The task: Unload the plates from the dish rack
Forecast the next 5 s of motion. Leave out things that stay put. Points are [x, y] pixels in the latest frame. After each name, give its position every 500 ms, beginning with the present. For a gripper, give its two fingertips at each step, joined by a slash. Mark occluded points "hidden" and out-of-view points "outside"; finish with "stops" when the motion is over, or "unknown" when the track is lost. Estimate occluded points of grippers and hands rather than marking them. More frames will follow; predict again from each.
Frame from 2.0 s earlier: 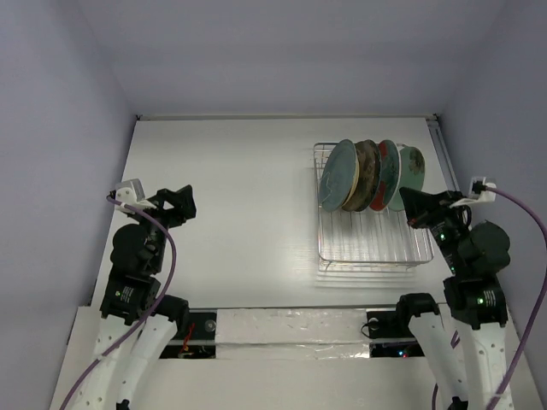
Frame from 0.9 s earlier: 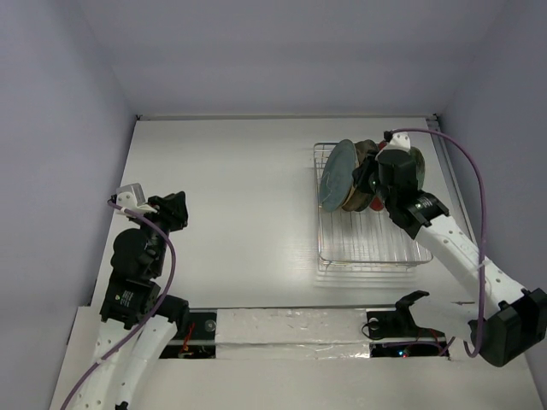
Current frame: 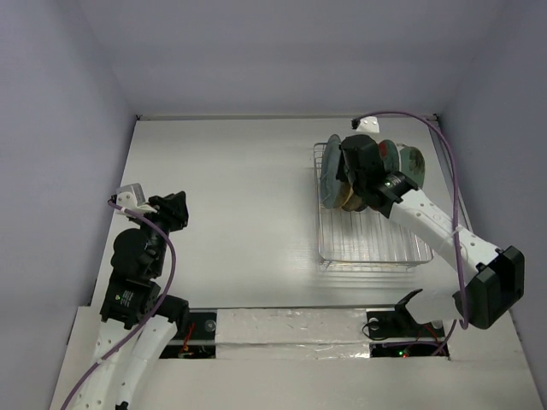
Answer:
plain teal plate: [332, 172] [332, 173] [337, 170] [313, 151] [225, 162] [210, 182] [213, 191] stops
tan plate with bird pattern: [344, 177] [344, 177] [344, 177] [344, 177] [344, 177] [344, 177] [344, 177] [344, 177] [344, 177] [342, 175] [350, 146]
right gripper: [336, 173]/[344, 178] [332, 172]/[339, 177] [335, 166]/[343, 171] [320, 156]/[327, 163] [242, 155]/[249, 167] [228, 177]/[234, 185] [240, 186]/[245, 195] [261, 167]/[265, 182] [337, 177]/[347, 184] [334, 173]/[343, 179] [351, 152]/[359, 159]

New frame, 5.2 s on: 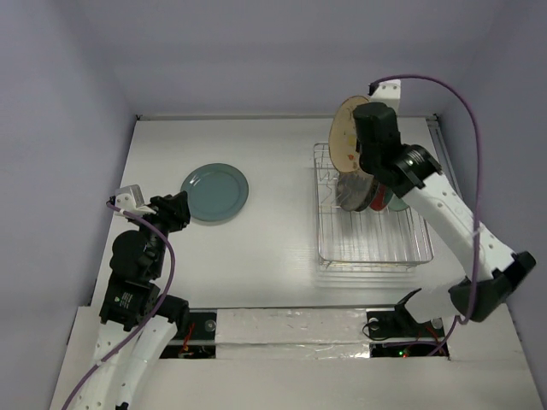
tan plate with bird pattern: [352, 137] [235, 157] [214, 185] [214, 188] stops
grey plate with deer pattern: [356, 176] [356, 176] [356, 176] [356, 176] [356, 176] [356, 176] [356, 176] [357, 176] [352, 160] [300, 155] [230, 182]
right gripper: [356, 145]/[364, 152] [259, 156]/[268, 167] [233, 181]/[243, 189] [227, 183]/[242, 193] [245, 177]/[255, 187] [322, 172]/[329, 182] [358, 179]/[368, 186] [357, 178]/[366, 184] [357, 163]/[364, 174] [316, 159]/[322, 174] [245, 181]/[257, 190]

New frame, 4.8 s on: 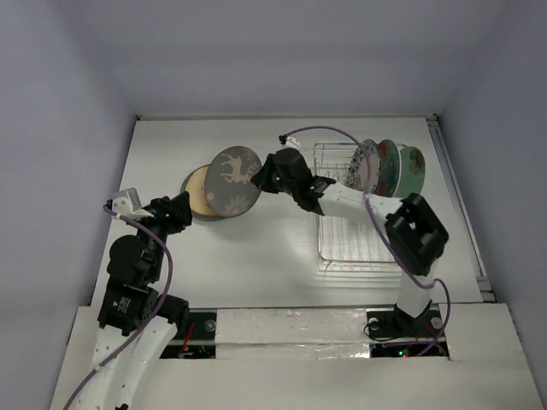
grey plate with deer pattern: [233, 181] [224, 185] [219, 188] stops
white plate with dark floral rim: [363, 175] [363, 175] [363, 175] [363, 175] [363, 175] [364, 172] [362, 158] [280, 149] [225, 185] stops
right gripper: [250, 179]/[260, 188] [237, 183]/[252, 192] [230, 196]/[250, 202] [307, 181]/[319, 186] [358, 180]/[368, 186] [365, 173]/[373, 178] [366, 158]/[373, 166] [301, 154]/[307, 168] [243, 186]/[254, 192] [233, 189]/[251, 195] [265, 188]/[273, 196]

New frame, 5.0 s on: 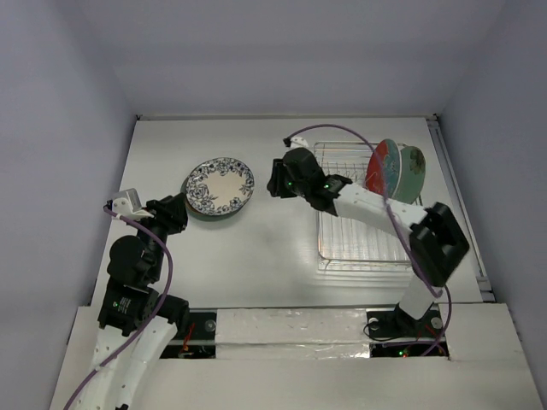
red plate with teal flower: [383, 175] [383, 175] [382, 174] [390, 167] [324, 145] [235, 185] [219, 182] stops
right gripper: [268, 188]/[274, 196] [357, 177]/[368, 186] [379, 175]/[388, 181] [390, 168]/[398, 173] [340, 153]/[347, 168] [252, 184]/[265, 191] [233, 182]/[250, 189] [269, 195]/[283, 196] [387, 181]/[397, 190] [399, 190]/[408, 195] [400, 178]/[408, 183]

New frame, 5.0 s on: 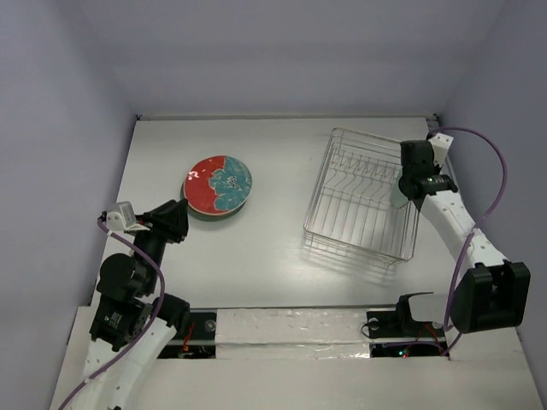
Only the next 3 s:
light green plate with flower: [407, 175] [407, 129] [268, 140] [226, 172] [219, 181] stops
left gripper: [186, 200]/[187, 230] [187, 200]/[188, 230] [191, 199]/[191, 228] [192, 199]/[192, 227] [192, 199]/[192, 227] [192, 193]/[193, 225] [189, 187]/[190, 222]
right gripper: [399, 180]/[408, 185] [406, 151]/[414, 157] [286, 149]/[295, 160] [243, 178]/[254, 184] [230, 185]/[251, 192] [310, 177]/[323, 195] [428, 160]/[427, 200]

